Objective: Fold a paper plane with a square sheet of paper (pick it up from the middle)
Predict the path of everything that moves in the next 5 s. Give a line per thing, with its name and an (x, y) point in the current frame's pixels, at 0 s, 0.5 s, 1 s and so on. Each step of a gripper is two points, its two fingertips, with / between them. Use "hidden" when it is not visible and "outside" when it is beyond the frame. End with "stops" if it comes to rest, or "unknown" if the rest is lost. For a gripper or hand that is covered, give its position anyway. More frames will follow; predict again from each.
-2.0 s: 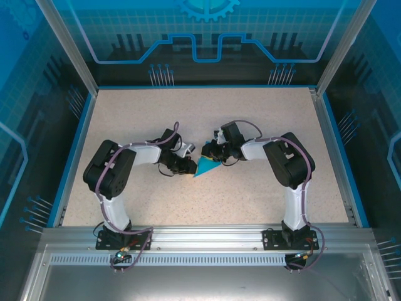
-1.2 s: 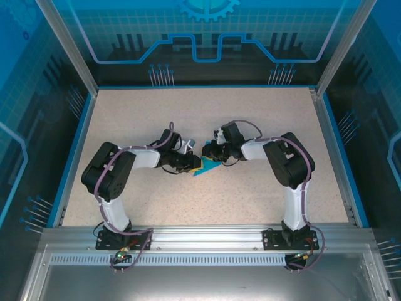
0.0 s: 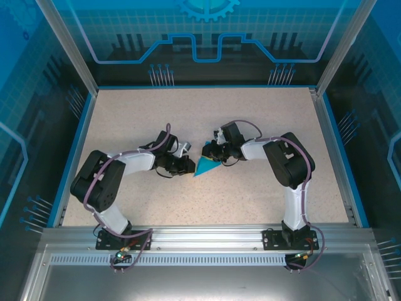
robot's left gripper: (194, 172)/(196, 171) (202, 171)/(203, 171) (195, 178)/(197, 177) (202, 166)/(204, 165) (192, 168)/(196, 167) (202, 165)/(205, 164) (196, 180)/(198, 180) (200, 161)/(202, 160) (202, 169)/(203, 168) stops

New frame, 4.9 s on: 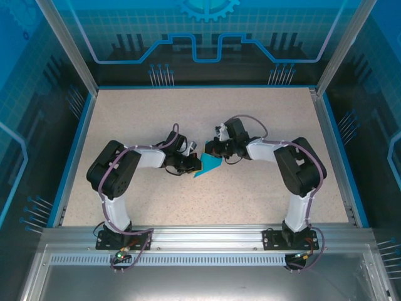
robot's left gripper: (201, 170)/(201, 170) (201, 170)/(201, 170) (202, 169)/(202, 169) (202, 169)/(202, 169) (202, 169)/(202, 169) (202, 169)/(202, 169) (202, 169)/(202, 169) (202, 169)/(202, 169) (202, 170)/(202, 170) (199, 171)/(199, 171) (193, 167)/(199, 165)
robot's right gripper: (204, 151)/(204, 152) (205, 158)/(206, 158) (211, 149)/(212, 149) (218, 141)/(219, 142) (224, 136)/(226, 138) (219, 147)/(224, 150) (216, 159)/(222, 163) (217, 159)/(222, 163) (212, 156)/(217, 160) (214, 156)/(220, 160) (211, 159)/(216, 162)

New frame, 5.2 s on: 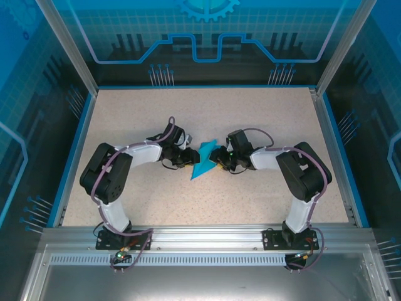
blue folded paper: (206, 158) (206, 158) (214, 160) (222, 163) (225, 167) (212, 174) (208, 172) (207, 171) (208, 168) (211, 169) (212, 169)
robot's left gripper: (193, 164)/(199, 162) (193, 167)/(197, 166) (193, 167)/(197, 165) (175, 163)/(182, 161) (161, 163)/(168, 161) (159, 165)/(167, 162) (162, 168)/(170, 165) (164, 168)/(172, 165) (172, 170)/(179, 167) (182, 171)/(189, 168) (194, 173)/(202, 168)
robot's right gripper: (210, 159)/(215, 163) (206, 156)/(211, 160) (203, 155)/(204, 155) (215, 144)/(216, 144) (222, 161)/(223, 160) (206, 171)/(209, 170) (203, 169)/(209, 168) (196, 160)/(207, 160) (206, 163)/(208, 163) (215, 171)/(216, 171) (217, 170)/(218, 171)

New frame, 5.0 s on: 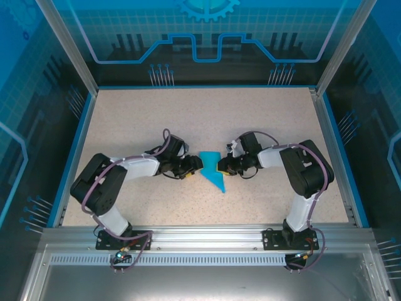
robot's left gripper: (194, 173)/(202, 168) (203, 171)/(206, 169) (205, 170)/(205, 170) (205, 170)/(205, 169) (207, 166)/(208, 166) (207, 167)/(207, 167) (207, 167)/(207, 167) (206, 167)/(206, 167) (207, 166)/(207, 166) (192, 159)/(200, 153) (184, 162)/(193, 155)
robot's right gripper: (217, 170)/(218, 171) (217, 170)/(218, 171) (222, 162)/(224, 164) (216, 173)/(217, 174) (216, 173)/(218, 173) (213, 168)/(221, 168) (208, 186)/(217, 179) (212, 182)/(217, 176) (216, 179)/(217, 178) (208, 179)/(208, 179) (210, 182)/(210, 182)

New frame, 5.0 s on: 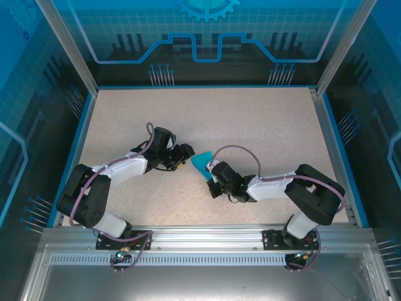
blue folded paper: (206, 167) (209, 167) (212, 166) (212, 166) (213, 166) stops
robot's left gripper: (184, 162)/(193, 155) (185, 163)/(194, 156) (196, 168)/(203, 162) (207, 166)/(212, 161) (212, 164)/(217, 159) (212, 164)/(218, 160) (213, 164)/(218, 160) (213, 157)/(220, 152) (215, 164)/(222, 159) stops
robot's right gripper: (210, 182)/(210, 182) (213, 179)/(213, 179) (214, 177)/(214, 177) (215, 175)/(215, 175) (216, 175)/(216, 175) (216, 175)/(217, 175) (216, 175)/(217, 176) stops

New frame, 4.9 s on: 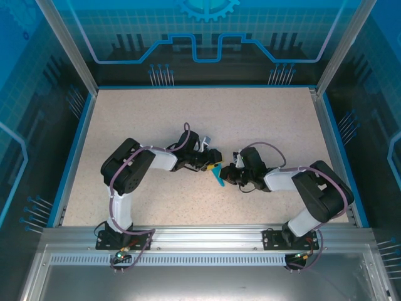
robot's right gripper: (219, 175)/(220, 176) (221, 178)/(221, 178) (221, 179)/(222, 180) (223, 182)/(223, 182) (223, 183)/(223, 183) (224, 181)/(226, 182) (216, 179)/(216, 179) (220, 183)/(220, 183) (224, 186)/(224, 187) (218, 174)/(219, 175) (214, 175)/(216, 176)

